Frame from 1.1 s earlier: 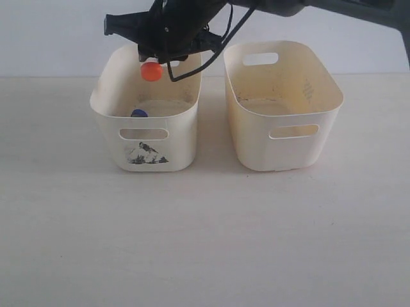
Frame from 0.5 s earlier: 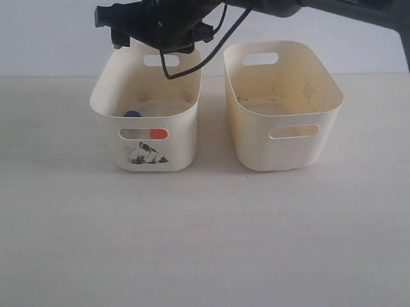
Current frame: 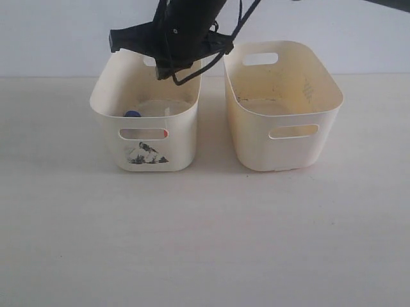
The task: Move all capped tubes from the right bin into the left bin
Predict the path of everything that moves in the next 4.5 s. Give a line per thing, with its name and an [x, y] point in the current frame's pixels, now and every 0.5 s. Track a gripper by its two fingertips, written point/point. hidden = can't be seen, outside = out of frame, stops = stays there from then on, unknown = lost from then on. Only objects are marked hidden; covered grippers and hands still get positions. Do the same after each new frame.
robot's right gripper: [157, 73]/[158, 73] [131, 108]/[131, 108] [237, 180]/[237, 179] [294, 119]/[295, 119] [356, 58]/[356, 58] outside outside outside stops

